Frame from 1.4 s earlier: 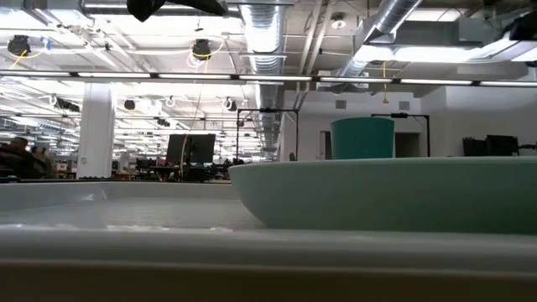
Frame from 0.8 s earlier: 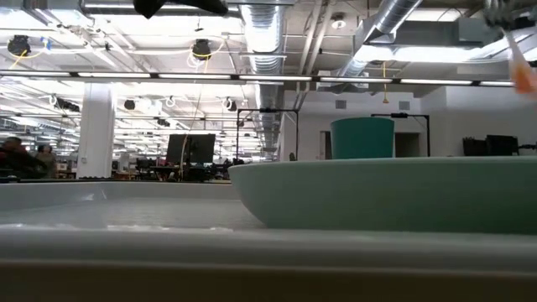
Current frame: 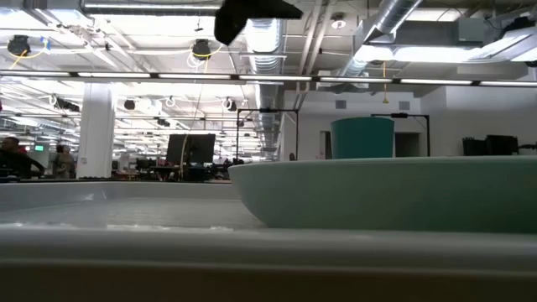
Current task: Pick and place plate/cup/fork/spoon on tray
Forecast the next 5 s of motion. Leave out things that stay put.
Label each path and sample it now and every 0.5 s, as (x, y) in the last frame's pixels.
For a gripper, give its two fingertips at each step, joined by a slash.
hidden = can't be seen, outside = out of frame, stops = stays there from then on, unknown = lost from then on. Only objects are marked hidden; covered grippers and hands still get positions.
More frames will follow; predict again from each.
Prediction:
metal fork with orange handle: hidden hidden hidden hidden hidden hidden (235, 15) (178, 46) (156, 116) (134, 186) (135, 207)
robot's left gripper: (302, 10)/outside (313, 23)/outside outside outside outside outside (287, 15)/(287, 15) (231, 86)/(231, 86) (203, 144)/(203, 144) (205, 167)/(205, 167) (203, 203)/(203, 203)

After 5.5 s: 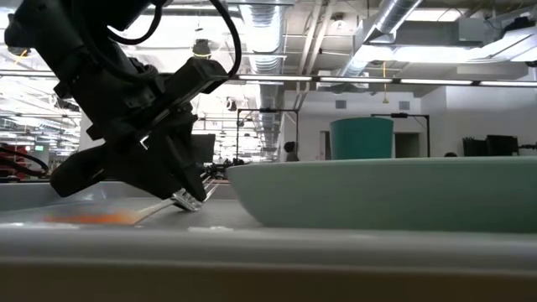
metal fork with orange handle: (138, 214) (150, 214) stops
pale green plate: (401, 193) (393, 192) stops
robot's left gripper: (188, 210)/(199, 204) (189, 185)/(215, 165) (186, 79)/(205, 49) (187, 54)/(202, 25) (187, 55)/(202, 26) stops

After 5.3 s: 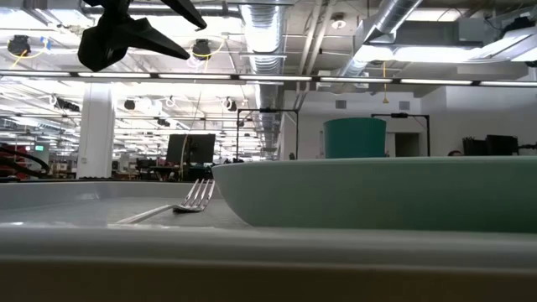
metal spoon with orange handle: hidden hidden hidden (493, 70) (439, 61) (360, 65) (316, 63) (308, 61) stops
robot's left gripper: (190, 55)/(204, 29) (190, 56)/(204, 30) (190, 56)/(204, 31) (208, 45)/(222, 19) (250, 27)/outside (261, 21)/outside (246, 52)/(258, 29) (250, 58)/(261, 36) (267, 51)/(275, 32) (275, 55)/(276, 52) (274, 61)/(275, 58)
robot's right gripper: outside outside outside outside (426, 75)/(426, 75) (343, 60)/(343, 60) (323, 75)/(323, 75) (315, 67)/(315, 67) stops

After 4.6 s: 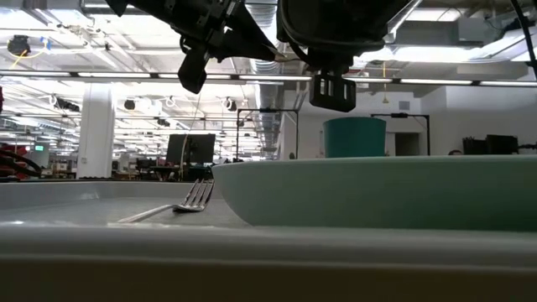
metal spoon with orange handle: (306, 61) (306, 61) (306, 58) (305, 54) (300, 44) (295, 35) (263, 37) (127, 83) (62, 112) (58, 138) (58, 155)
robot's left gripper: (274, 57)/(276, 55) (275, 59)/(276, 57) (276, 57)/(276, 56) (271, 58)/(271, 58) (268, 57)/(268, 57) (267, 47)/(267, 47) (229, 42)/(229, 42) (146, 59)/(146, 59) (101, 103)/(101, 103) (96, 135)/(96, 135) (107, 138)/(107, 138)
robot's right gripper: (310, 66)/(311, 65) (311, 67)/(311, 66) (310, 71)/(312, 60) (315, 75)/(322, 53) (333, 84)/(340, 63) (358, 64)/(369, 45) (419, 75)/(415, 57) outside outside outside outside

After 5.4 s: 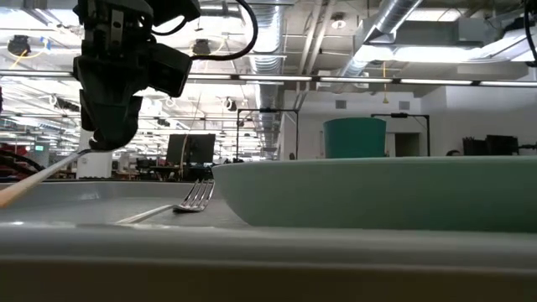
metal spoon with orange handle: (59, 164) (52, 176) (55, 184) (64, 190) (68, 197) (71, 201) stops
robot's left gripper: (114, 143)/(114, 143) (113, 161)/(113, 161) (107, 186)/(107, 186) (113, 190)/(114, 189) (120, 191)/(125, 188) (75, 160)/(76, 160) (64, 158)/(65, 158) (26, 190)/(26, 190) (97, 85)/(97, 85) (88, 17)/(88, 17) (62, 34)/(62, 34)
robot's right gripper: outside outside outside outside outside outside outside outside outside outside (148, 77)/(149, 78)

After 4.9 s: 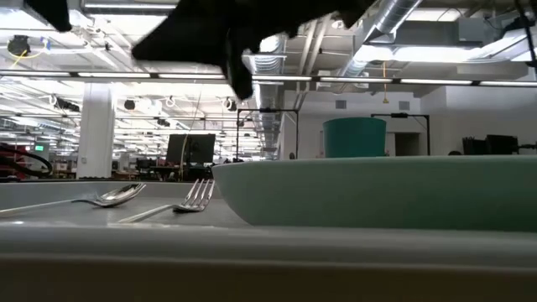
robot's left gripper: (65, 29)/(65, 29) (69, 34)/(69, 34) (71, 36)/(71, 36) (71, 44)/(71, 44) (119, 50)/(119, 50) (163, 129)/(163, 129) (152, 173)/(152, 173) (166, 170)/(166, 170) (142, 188)/(142, 188) (143, 181)/(143, 181) (132, 192)/(132, 192)
robot's right gripper: (151, 44)/(152, 46) (162, 153)/(163, 153) (170, 160)/(170, 160) (167, 159)/(167, 159) (274, 11)/(274, 12) outside outside outside stops

